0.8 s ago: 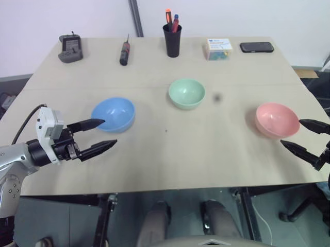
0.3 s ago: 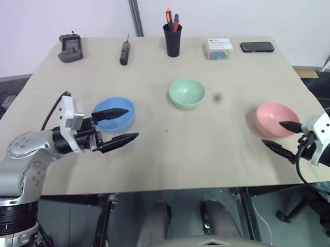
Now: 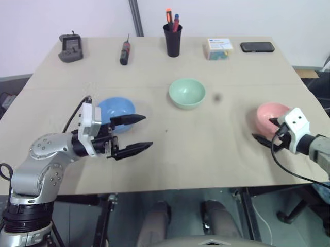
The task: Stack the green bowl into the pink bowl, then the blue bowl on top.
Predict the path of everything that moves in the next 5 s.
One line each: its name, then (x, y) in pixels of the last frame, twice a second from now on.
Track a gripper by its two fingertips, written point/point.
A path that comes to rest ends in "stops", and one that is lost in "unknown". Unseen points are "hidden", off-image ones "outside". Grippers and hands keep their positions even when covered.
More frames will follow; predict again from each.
pink bowl: (277, 120) (236, 122) (194, 124) (186, 124) stops
green bowl: (187, 94) (187, 94) (187, 94) (187, 94) (187, 94) (185, 93) (182, 93) (183, 91) (188, 80) (186, 104) (184, 122)
left gripper: (146, 117)/(153, 143) (137, 114)/(149, 137) (128, 111)/(144, 130) (131, 101)/(146, 123) (144, 86)/(154, 111) (148, 85)/(154, 109) (127, 105)/(139, 128) (116, 118)/(127, 143) (106, 122)/(119, 145) (104, 121)/(117, 143) (98, 116)/(114, 137)
right gripper: (269, 120)/(252, 134) (227, 127)/(217, 138) (186, 134)/(183, 142) (186, 117)/(179, 134) (203, 95)/(192, 116) (219, 91)/(208, 110) (211, 88)/(209, 105) (192, 94)/(198, 105) (194, 95)/(197, 101) (193, 113)/(197, 122) (198, 104)/(197, 125)

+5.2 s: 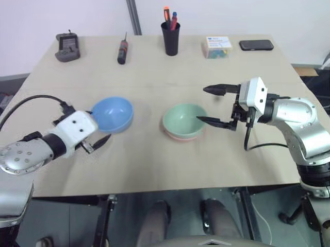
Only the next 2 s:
blue bowl: (111, 115) (111, 115) (113, 110) (175, 87) (182, 112)
left gripper: (93, 113)/(111, 134) (109, 119)/(119, 134) (119, 122)/(122, 127) (174, 108)/(179, 113) (163, 106)/(169, 124)
right gripper: (203, 90)/(196, 117) (198, 93)/(190, 121) (199, 96)/(190, 124) (236, 109)/(223, 131) (238, 114)/(225, 135)

